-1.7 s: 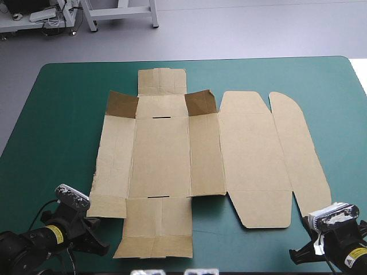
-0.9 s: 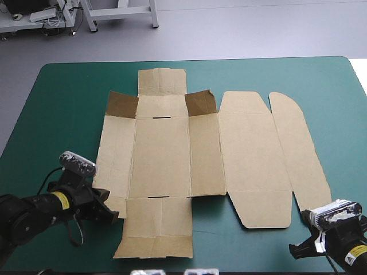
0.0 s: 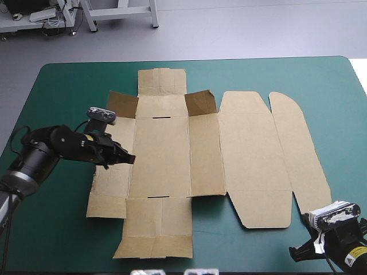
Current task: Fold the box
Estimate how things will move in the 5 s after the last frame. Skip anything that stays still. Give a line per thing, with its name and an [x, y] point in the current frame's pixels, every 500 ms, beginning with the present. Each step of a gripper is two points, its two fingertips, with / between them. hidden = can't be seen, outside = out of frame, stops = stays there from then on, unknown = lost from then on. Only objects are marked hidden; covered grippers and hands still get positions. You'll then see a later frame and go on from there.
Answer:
brown cardboard box: [204, 160] [204, 160] [204, 160] [204, 160] [204, 160] [205, 160] [208, 161] [218, 164] [229, 169] [214, 180] [206, 185]
left gripper: [120, 147]/[126, 155] [90, 149]/[97, 156] [72, 152]/[74, 159] [98, 161]/[80, 171] [112, 164]/[98, 174] [118, 165]/[111, 170] [120, 165]/[118, 168] [134, 144]/[132, 146] [154, 111]/[152, 112] [171, 101]/[169, 103] [174, 113]/[173, 117]
right gripper: [302, 216]/[325, 207] [301, 216]/[325, 208] [301, 217]/[324, 208] [300, 217]/[324, 208] [300, 217]/[324, 208] [300, 217]/[324, 208] [300, 217]/[324, 208] [304, 211]/[329, 205] [310, 202]/[336, 201] [323, 163]/[348, 161] [314, 124]/[337, 121]

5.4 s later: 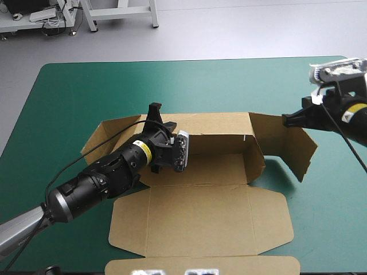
brown cardboard box: [200, 189] [199, 189] [195, 187] [191, 187] [183, 191] [182, 191] [182, 191] [182, 191] [183, 192] [183, 192] [193, 190]
left gripper: [177, 124]/[175, 127] [176, 121]/[175, 125] [170, 121]/[169, 124] [169, 122]/[168, 125] [169, 122]/[168, 125] [169, 122]/[168, 125] [169, 122]/[168, 125] [169, 122]/[168, 125] [170, 122]/[169, 125] [171, 120]/[170, 125] [187, 120]/[184, 141]
right gripper: [303, 100]/[323, 95] [270, 78]/[284, 72] [255, 92]/[269, 88] [254, 115]/[267, 110] [248, 128]/[260, 121] [244, 141]/[257, 132] [241, 155]/[256, 145] [234, 167]/[253, 154] [228, 164]/[249, 154] [236, 155]/[249, 150] [243, 145]/[249, 143]

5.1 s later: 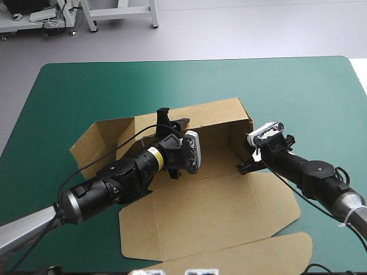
brown cardboard box: [194, 190] [205, 184] [205, 182] [201, 182] [196, 186] [206, 185] [209, 183] [208, 182] [207, 181] [206, 180] [215, 183]
left gripper: [189, 120]/[185, 143] [205, 135]/[200, 158] [141, 113]/[149, 133] [84, 102]/[98, 118] [60, 115]/[68, 126] [62, 118]/[69, 129] [68, 115]/[74, 126] [69, 117]/[74, 129] [70, 120]/[74, 131] stops
right gripper: [244, 144]/[249, 142] [248, 136]/[253, 134] [247, 133]/[252, 131] [242, 132]/[247, 129] [239, 134]/[245, 131] [251, 137]/[257, 135] [247, 127]/[254, 125] [244, 119]/[255, 117] [241, 111]/[256, 109] [241, 124]/[254, 120] [245, 126]/[252, 123]

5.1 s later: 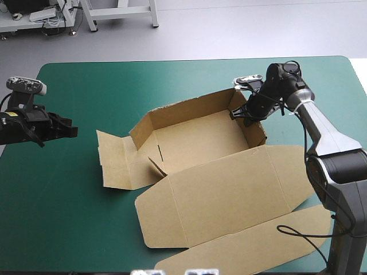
brown cardboard box: [217, 183] [229, 153] [231, 136] [218, 133] [217, 135] [224, 139] [235, 143] [240, 145] [235, 147] [216, 139] [206, 136]
left gripper: [70, 120]/[75, 131] [62, 123]/[67, 129] [67, 124]/[69, 128] [93, 116]/[93, 120] [105, 112]/[106, 115] [121, 110]/[122, 113] [148, 108]/[148, 111] [160, 106]/[160, 110] [163, 105]/[163, 110] [152, 98]/[152, 103] [149, 97]/[144, 104]
right gripper: [246, 125]/[252, 123] [274, 93]/[281, 91] [292, 77]/[298, 75] [287, 74]/[293, 72] [285, 75]/[291, 73] [284, 78]/[290, 76] [285, 81]/[291, 80] [281, 82]/[287, 81] [269, 82]/[275, 80] [255, 78]/[261, 76] [247, 77]/[254, 75]

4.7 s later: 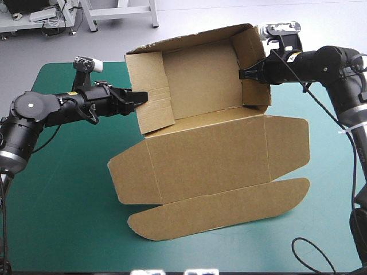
brown cardboard box: [208, 135] [205, 137] [202, 154] [200, 170] [197, 187] [197, 190] [193, 193] [192, 194] stops
left gripper: [147, 95]/[147, 100] [150, 99]/[142, 107] [147, 112]/[138, 118] [144, 124]/[134, 130] [141, 137]/[130, 142] [144, 141]/[136, 143] [145, 143]/[138, 143] [149, 143]/[136, 141] [154, 144]/[133, 138] [146, 122]/[129, 123] [114, 154]/[111, 162]
right gripper: [251, 75]/[257, 73] [245, 78]/[251, 76] [240, 94]/[246, 92] [235, 110]/[242, 108] [230, 126]/[237, 124] [234, 133]/[240, 132] [235, 141]/[241, 140] [231, 144]/[246, 141] [227, 145]/[251, 140] [238, 131]/[259, 125] [235, 135]/[257, 129]

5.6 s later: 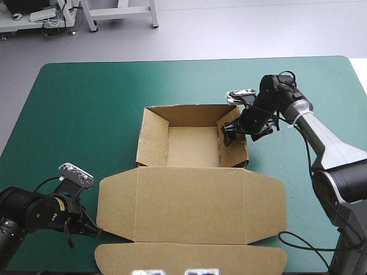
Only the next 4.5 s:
brown cardboard box: [192, 195] [207, 202] [252, 179] [296, 162] [320, 156] [321, 154] stops
right gripper: [227, 144]/[251, 139] [237, 146]/[245, 143] [284, 119]/[291, 117] [337, 108]/[340, 107] [366, 109]/[366, 108] [365, 108]/[366, 109] [364, 90]/[366, 90] [354, 66]/[366, 65] [299, 65]/[321, 62] [285, 167]/[307, 160]

